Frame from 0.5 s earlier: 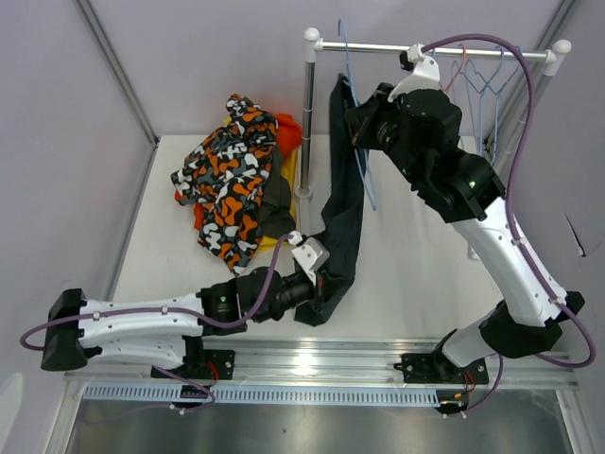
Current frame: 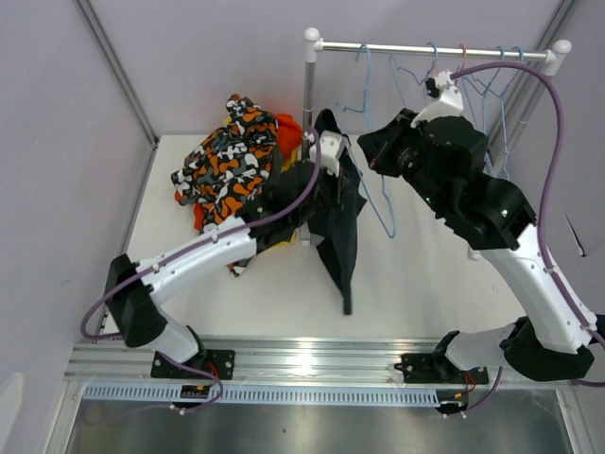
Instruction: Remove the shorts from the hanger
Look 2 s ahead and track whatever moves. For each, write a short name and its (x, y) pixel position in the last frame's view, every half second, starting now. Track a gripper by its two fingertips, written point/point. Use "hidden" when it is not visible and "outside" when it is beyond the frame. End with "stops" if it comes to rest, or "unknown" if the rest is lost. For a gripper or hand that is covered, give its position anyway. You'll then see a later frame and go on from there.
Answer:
dark navy shorts: (337, 206) (339, 251) (305, 274) (293, 223) (285, 184)
light blue wire hanger: (371, 151) (407, 103) (384, 121) (385, 116) (386, 115)
robot's left gripper: (348, 183)/(348, 183) (329, 234)/(329, 234) (294, 200)/(294, 200) (219, 35)/(219, 35) (229, 146)/(259, 144)
robot's right gripper: (363, 137)/(363, 137) (404, 92)/(404, 92) (381, 114)/(381, 114) (375, 147)/(405, 162) (387, 162)/(419, 176)

